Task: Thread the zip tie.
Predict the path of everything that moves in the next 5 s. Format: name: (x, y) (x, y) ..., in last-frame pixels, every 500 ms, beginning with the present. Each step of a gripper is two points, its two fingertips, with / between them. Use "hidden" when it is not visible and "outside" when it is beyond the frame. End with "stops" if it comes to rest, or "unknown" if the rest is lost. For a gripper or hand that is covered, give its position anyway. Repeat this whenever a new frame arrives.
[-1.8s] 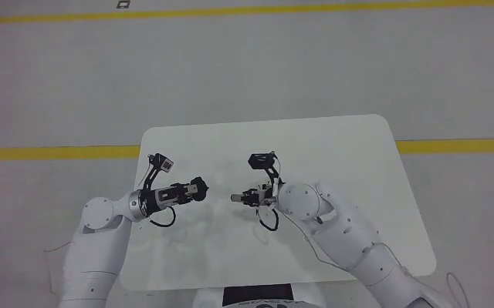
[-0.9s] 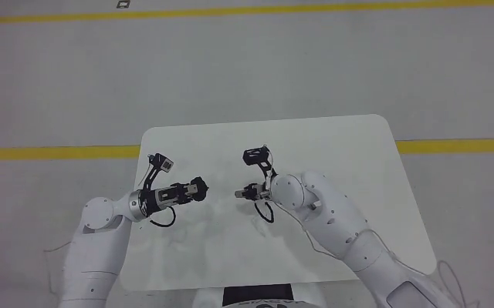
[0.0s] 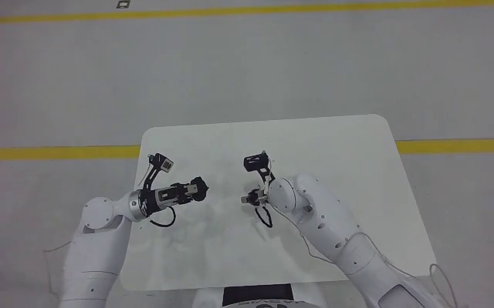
robot's right gripper: (239, 202)/(275, 192) (252, 198)/(270, 193) (254, 198)/(267, 195) (256, 199)/(269, 196) (261, 199)/(262, 199) (259, 197)/(259, 197) (255, 197)/(255, 197) (257, 191)/(258, 191) (255, 193)/(255, 193) (251, 194)/(260, 192) (254, 194)/(257, 194)

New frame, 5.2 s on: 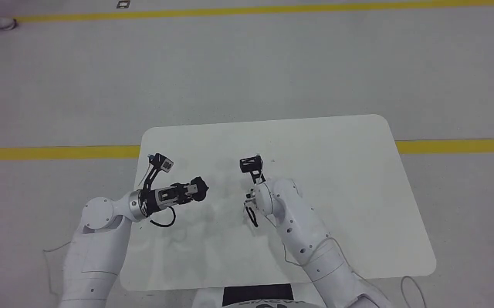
black zip tie: hidden hidden (254, 188) (252, 178) (244, 170) (235, 167) (225, 171) (217, 173) (214, 175) stops
robot's right gripper: (253, 196)/(256, 195) (254, 194)/(255, 194) (252, 189)/(252, 189) (249, 186)/(250, 186) (241, 167)/(242, 167) (234, 166)/(235, 166) (221, 172)/(221, 172) (215, 171)/(216, 171) (210, 176)/(211, 176) stops

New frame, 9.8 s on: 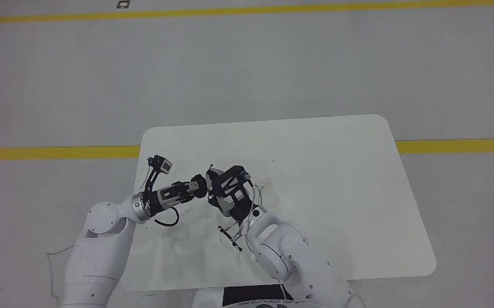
robot's right gripper: (205, 175)/(205, 174) (208, 173)/(208, 173) (209, 174)/(209, 174) (206, 176)/(206, 176) (204, 176)/(205, 176) (206, 177)/(207, 176) (208, 177)/(209, 177) (206, 178)/(207, 178) (202, 179)/(217, 170) (208, 175)/(209, 174) (207, 177)/(207, 176)

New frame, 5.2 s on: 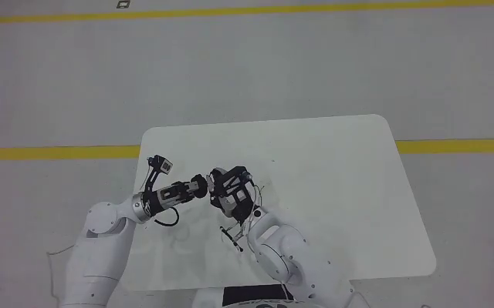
black zip tie: (207, 182) (206, 181) (201, 176) (192, 168) (189, 164) (181, 157) (184, 156) (188, 156) stops
black eyelet block: (199, 186) (199, 186) (194, 182) (187, 176) (184, 172) (179, 167) (181, 166) (185, 168) stops
robot's left gripper: (207, 182)/(207, 182) (207, 182)/(207, 182) (205, 179)/(205, 178) (193, 170)/(193, 170) (187, 163)/(187, 162) (183, 161)/(183, 160) (182, 159)/(181, 159) (190, 160)/(190, 160) (193, 163)/(192, 163) stops
robot's right gripper: (207, 176)/(210, 175) (197, 198)/(240, 166) (196, 200)/(241, 163) (194, 199)/(233, 153) (197, 195)/(233, 149) (197, 196)/(227, 148) (197, 196)/(224, 149) (198, 195)/(225, 149) (198, 186)/(223, 149) (200, 176)/(210, 159) (197, 174)/(205, 161)

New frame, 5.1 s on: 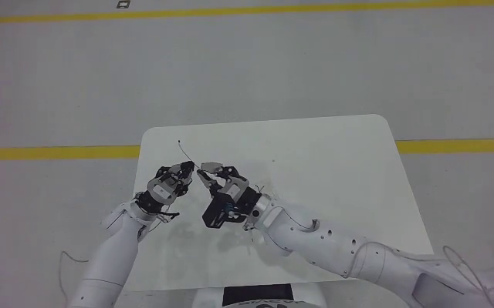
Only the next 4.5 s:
black zip tie: (190, 159) (190, 159) (194, 161) (199, 163) (203, 164) (208, 163) (211, 164) (212, 167) (211, 169) (214, 176)
robot's right gripper: (198, 172)/(204, 162) (201, 167)/(201, 166) (206, 165)/(206, 164) (211, 164)/(211, 164) (215, 164)/(216, 164) (220, 163)/(220, 163) (224, 164)/(224, 163) (227, 164)/(227, 164) (227, 169)/(237, 156) (234, 177)/(271, 142)

